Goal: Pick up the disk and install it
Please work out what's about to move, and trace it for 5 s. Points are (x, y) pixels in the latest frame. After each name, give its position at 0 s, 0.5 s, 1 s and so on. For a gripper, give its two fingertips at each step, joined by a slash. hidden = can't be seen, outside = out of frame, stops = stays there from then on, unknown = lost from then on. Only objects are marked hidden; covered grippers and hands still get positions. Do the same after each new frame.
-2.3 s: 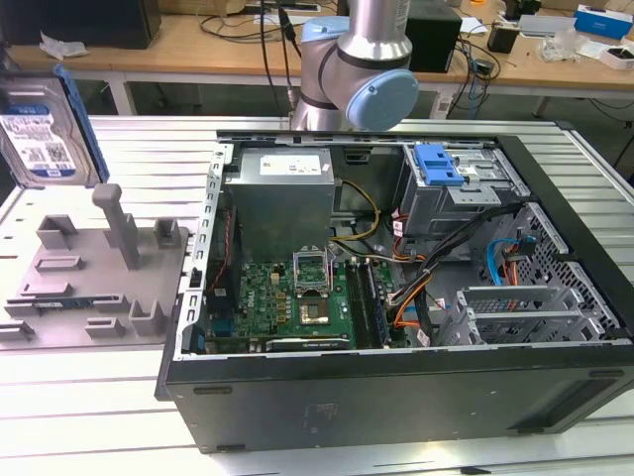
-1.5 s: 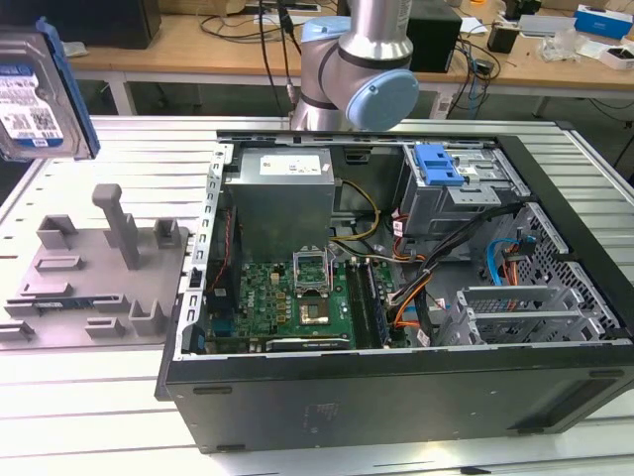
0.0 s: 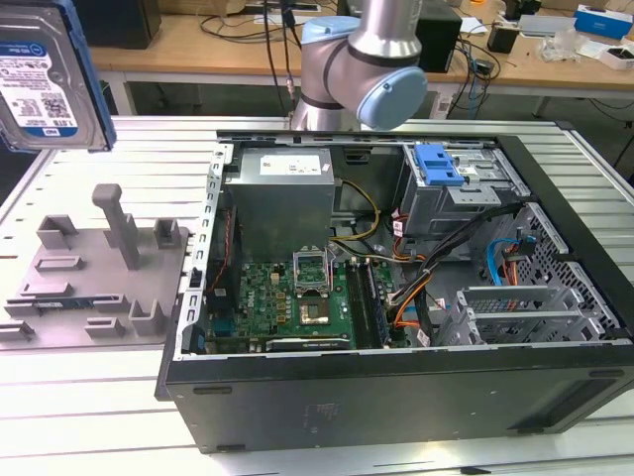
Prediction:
hard disk in blue caddy: (41, 78) (62, 85) (84, 91) (105, 98) (131, 102) (157, 105) (175, 107) (204, 111) (236, 116) (272, 123) (309, 130)
gripper: outside (15, 40)/(2, 51) (47, 47)/(35, 58) (75, 52)/(64, 64) (109, 56)/(100, 69) (129, 58)/(121, 71) (146, 60)/(139, 73) (179, 65)/(174, 78) (211, 71)/(208, 85) (245, 77)/(244, 92) (285, 85)/(286, 100)

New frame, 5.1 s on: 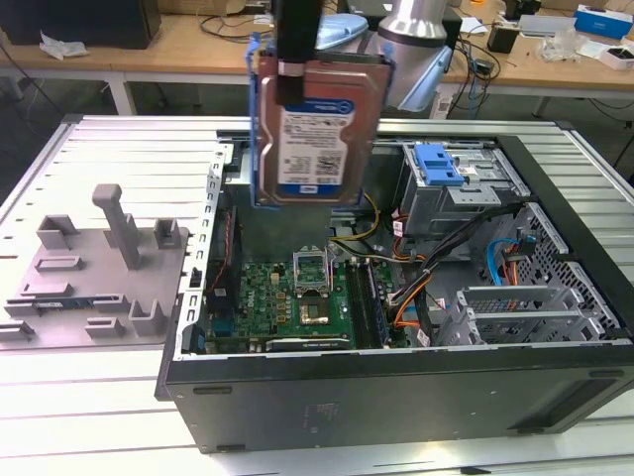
hard disk in blue caddy: (316, 132) (352, 139) (388, 145) (403, 148) (405, 148) (407, 149) (409, 148) (410, 148) stops
gripper: (291, 86)/(292, 101) (326, 93)/(330, 109) (361, 99)/(368, 115) (379, 102)/(386, 118) stops

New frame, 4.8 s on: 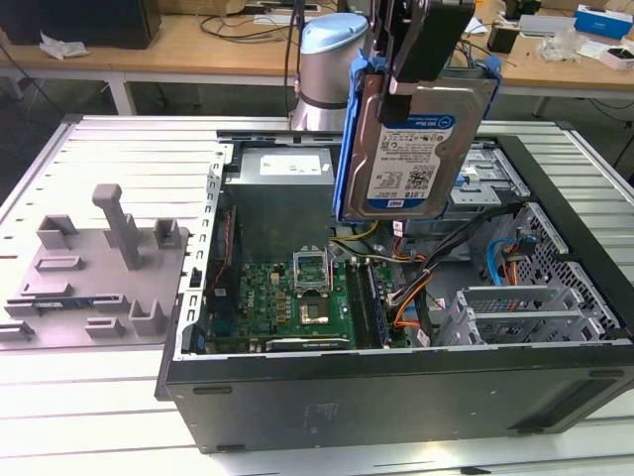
hard disk in blue caddy: (413, 146) (415, 150) (417, 154) (419, 158) (437, 169) (463, 181) (497, 190) (538, 197) (569, 200) (576, 202) (580, 203)
gripper: (382, 100)/(389, 118) (380, 100)/(387, 117) (380, 101)/(387, 118) (386, 110)/(394, 129) (407, 123)/(416, 143) (435, 135)/(447, 156) (477, 147)/(492, 170) (519, 153)/(536, 176) (545, 156)/(563, 179) (553, 158)/(571, 181) (553, 159)/(572, 181)

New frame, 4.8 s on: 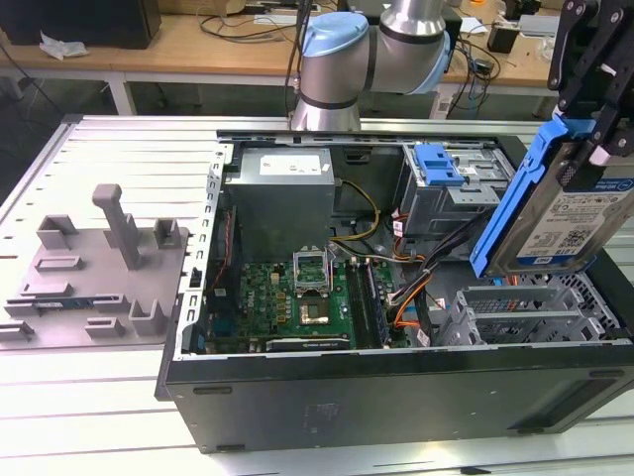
hard disk in blue caddy: (580, 203) (580, 203) (580, 205) (580, 207) (580, 208) (581, 210) (582, 213) (582, 215) (581, 218) (580, 222) (579, 226)
gripper: (553, 159)/(572, 181) (553, 159)/(572, 181) (552, 160)/(570, 182) (552, 161)/(570, 183) (552, 163)/(570, 186) (553, 166)/(571, 188) (553, 168)/(571, 191) (552, 171)/(570, 194) (552, 174)/(570, 197) (552, 177)/(569, 200) (550, 183)/(568, 206)

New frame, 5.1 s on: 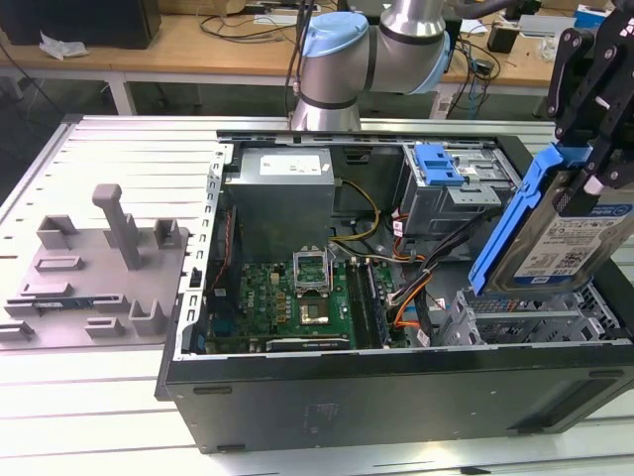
hard disk in blue caddy: (579, 227) (578, 230) (577, 233) (575, 236) (574, 238) (573, 241) (571, 244) (568, 249) (564, 255) (560, 262) (546, 278)
gripper: (550, 183)/(567, 207) (549, 187)/(567, 210) (549, 189)/(566, 213) (548, 192)/(565, 216) (547, 195)/(563, 219) (546, 198)/(563, 222) (544, 202)/(560, 225) (541, 207)/(557, 231) (538, 213)/(553, 237) (533, 222)/(548, 246) (528, 231)/(543, 255)

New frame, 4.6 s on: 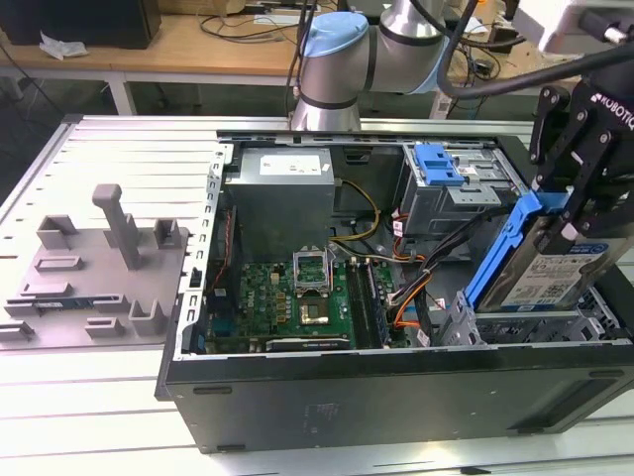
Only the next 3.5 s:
hard disk in blue caddy: (559, 264) (543, 282) (527, 299) (512, 317) (496, 335) stops
gripper: (532, 224)/(547, 248) (528, 233)/(542, 257) (523, 244)/(536, 268) (518, 245)/(537, 278) (515, 238)/(542, 285) stops

